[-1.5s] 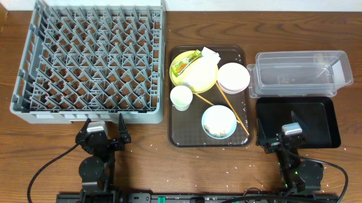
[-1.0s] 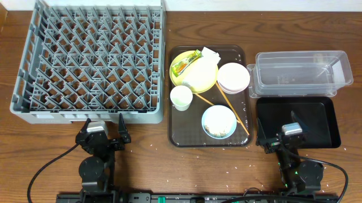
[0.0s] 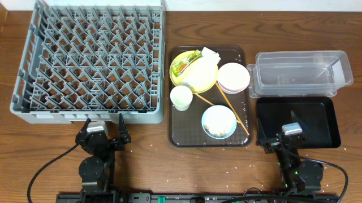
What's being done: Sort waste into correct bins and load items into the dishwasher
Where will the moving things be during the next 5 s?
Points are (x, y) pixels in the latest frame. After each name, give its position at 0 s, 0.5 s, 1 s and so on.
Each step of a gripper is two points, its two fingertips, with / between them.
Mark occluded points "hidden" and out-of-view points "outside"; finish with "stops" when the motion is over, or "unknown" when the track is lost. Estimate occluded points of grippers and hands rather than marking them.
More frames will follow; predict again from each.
green and yellow snack wrapper: (187, 63) (187, 63) (187, 63) (187, 63) (187, 63) (186, 63) (186, 63) (204, 59) (234, 54) (259, 62) (277, 70)
robot's right gripper: (258, 118)/(290, 112) (258, 118)/(290, 112) (263, 113)/(298, 107) (259, 69)/(293, 57) (202, 41)/(225, 35) (182, 61)/(199, 61) (182, 61)/(199, 64) (192, 64)/(192, 64) (227, 44)/(227, 44) (284, 69)/(284, 69) (267, 42)/(285, 57)

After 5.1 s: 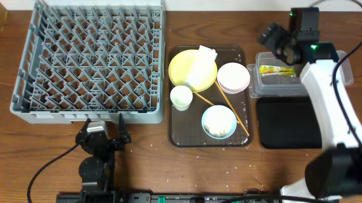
white paper napkin: (201, 67) (201, 67) (201, 67) (216, 64) (284, 58) (298, 76) stops
light blue bowl: (219, 122) (219, 122) (219, 122) (219, 122) (219, 122) (219, 122) (219, 122) (219, 122) (220, 122) (222, 122) (228, 96)
robot's right gripper: (256, 31)/(276, 45) (193, 64)/(212, 69) (194, 74)/(205, 77) (202, 72)/(202, 72) (309, 60)/(309, 60) (297, 62)/(309, 75) (244, 76)/(261, 81) (200, 128)/(214, 119) (209, 140)/(215, 133) (215, 136)/(215, 136) (208, 112)/(208, 112)

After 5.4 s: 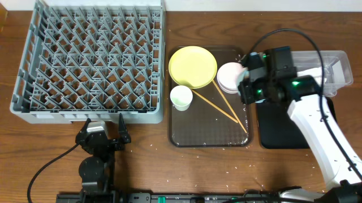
light blue bowl: (253, 85) (255, 95) (275, 111) (282, 118) (286, 113) (297, 117) (300, 118) (295, 120) (269, 123) (244, 127) (223, 129)
robot's right gripper: (240, 88)/(240, 88) (240, 98)/(240, 98) (264, 112)/(264, 112) (281, 115)/(281, 115) (287, 109)/(287, 109) (308, 112)/(308, 112) (308, 112)/(308, 112) (301, 115)/(301, 115) (272, 113)/(272, 113) (215, 123)/(215, 123) (209, 138)/(209, 138)

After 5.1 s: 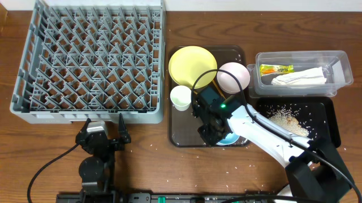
light blue bowl: (223, 129) (222, 120) (221, 116) (221, 121) (220, 126) stops
white cup: (181, 98) (181, 98) (181, 98) (181, 98) (181, 98) (181, 98) (181, 99) (195, 83) (209, 65) (210, 55) (192, 54)
robot's left gripper: (89, 120)/(118, 115) (89, 120)/(118, 115) (89, 120)/(118, 115) (89, 120)/(118, 115) (89, 120)/(118, 115) (89, 120)/(118, 115) (89, 120)/(118, 115) (89, 120)/(118, 115) (101, 117)/(126, 111) (125, 69)/(144, 62) (159, 87)/(162, 67)
robot's right gripper: (210, 138)/(210, 138) (204, 120)/(204, 120) (206, 126)/(206, 126) (207, 138)/(211, 136) (190, 95)/(200, 92) (185, 96)/(196, 95) (185, 100)/(191, 99) (197, 95)/(197, 95) (223, 58)/(223, 58) (227, 52)/(227, 52) (199, 51)/(199, 51)

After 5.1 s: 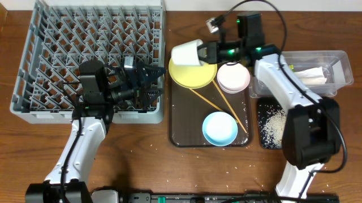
white cup: (187, 54) (168, 76) (164, 83) (165, 82) (157, 75) (143, 73) (138, 80) (141, 89) (143, 98) (144, 102) (144, 101)
robot's left gripper: (162, 87)/(165, 70) (165, 89)/(168, 75) (166, 84)/(167, 75) (166, 84)/(167, 76) (161, 78)/(162, 71) (142, 75)/(145, 62) (123, 90)/(136, 77) (129, 101)/(146, 91) (133, 107)/(149, 97) (133, 98)/(154, 86) (156, 83)/(179, 77)
robot's right gripper: (189, 54)/(189, 54) (164, 75)/(164, 75) (161, 82)/(161, 82) (160, 81)/(161, 80) (189, 58)/(199, 60) (213, 53)/(237, 50) (217, 57)/(243, 53) (218, 58)/(243, 55) (218, 59)/(243, 56) (217, 57)/(243, 54) (243, 36)/(271, 35)

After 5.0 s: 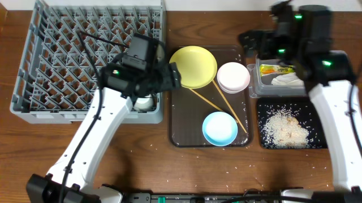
robot's left gripper: (156, 83)/(179, 77) (187, 67)/(211, 66) (199, 71)/(221, 70) (209, 73)/(228, 73) (213, 78)/(230, 77) (213, 76)/(229, 75) (216, 84)/(228, 83) (219, 82)/(226, 81) (219, 84)/(225, 83) (221, 84)/(222, 84) (217, 66)/(218, 65)
robot's right gripper: (243, 36)/(271, 35) (267, 36)/(296, 40) (266, 42)/(295, 47) stops

